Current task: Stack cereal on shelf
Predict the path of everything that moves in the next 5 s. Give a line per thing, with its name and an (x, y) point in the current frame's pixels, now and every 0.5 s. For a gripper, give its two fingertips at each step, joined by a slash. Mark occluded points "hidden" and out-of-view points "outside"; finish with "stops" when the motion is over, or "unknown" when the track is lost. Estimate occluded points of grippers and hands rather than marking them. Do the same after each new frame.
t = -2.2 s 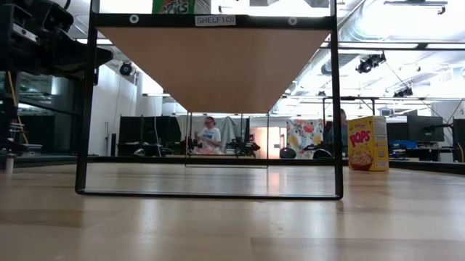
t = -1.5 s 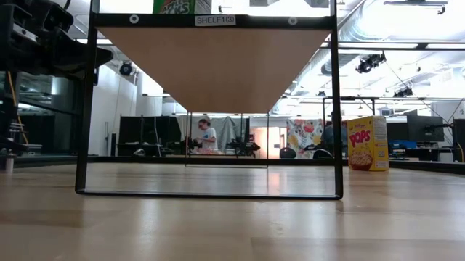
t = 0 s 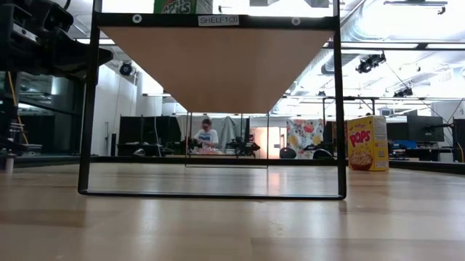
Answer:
green Apple Jacks cereal box: (183, 4) (183, 4) (177, 4) (171, 4) (171, 4) (171, 4) (171, 4) (171, 4) (175, 5) (184, 7) (180, 7)
robot's left gripper: (110, 56)/(110, 56) (110, 56)/(110, 56) (110, 56)/(110, 56) (110, 56)/(110, 56) (110, 56)/(110, 56) (110, 50)/(110, 50) outside (86, 1)/(86, 1) (132, 42)/(132, 42) (163, 57)/(163, 57) (165, 61)/(165, 61)
robot's right gripper: outside (232, 23)/(232, 23) (211, 25)/(211, 25) (205, 24)/(205, 24) outside (373, 27)/(373, 27) (356, 50)/(356, 50) (338, 60)/(338, 60) (336, 63)/(336, 63) stops

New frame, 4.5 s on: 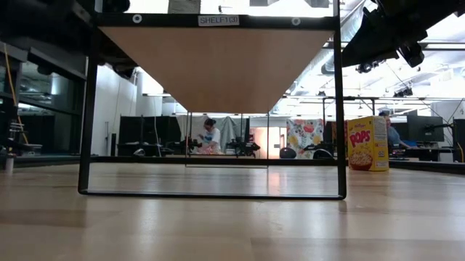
green Apple Jacks cereal box: (184, 7) (180, 7) (178, 7) (180, 10) (186, 17) (191, 24) (196, 29) (198, 33) stops
robot's left gripper: (163, 57)/(163, 57) (165, 61)/(165, 61) (127, 6)/(127, 6) (173, 7)/(173, 7) (183, 26)/(183, 26) (195, 42)/(195, 42) (200, 52)/(200, 52) outside outside outside outside
robot's right gripper: (336, 63)/(336, 63) (336, 64)/(336, 64) (336, 64)/(336, 64) (336, 64)/(336, 64) (336, 64)/(336, 64) (336, 64)/(336, 64) (336, 64)/(336, 64) (335, 62)/(335, 62) (311, 69)/(315, 71) (341, 105)/(360, 101) (355, 125)/(373, 120)

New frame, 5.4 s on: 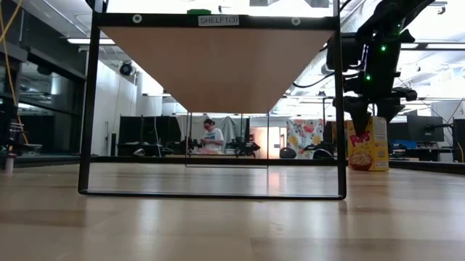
yellow Pops cereal box: (368, 144) (360, 110) (322, 61) (284, 13) (273, 5) (270, 7) stops
robot's right gripper: (357, 137)/(375, 133) (350, 105)/(358, 107) outside outside outside/(279, 1) outside/(276, 2) outside/(268, 2) outside outside (336, 24)/(336, 25) (291, 50)/(292, 50)

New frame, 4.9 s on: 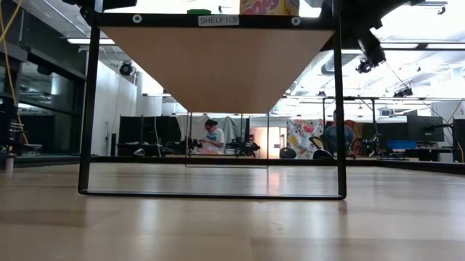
robot's left gripper: outside outside outside (131, 1)/(131, 1) (130, 3)/(130, 3) (132, 7)/(132, 7) stops
robot's right gripper: (299, 50)/(299, 50) (285, 28)/(285, 28) (294, 28)/(294, 28) outside outside outside outside outside outside outside outside

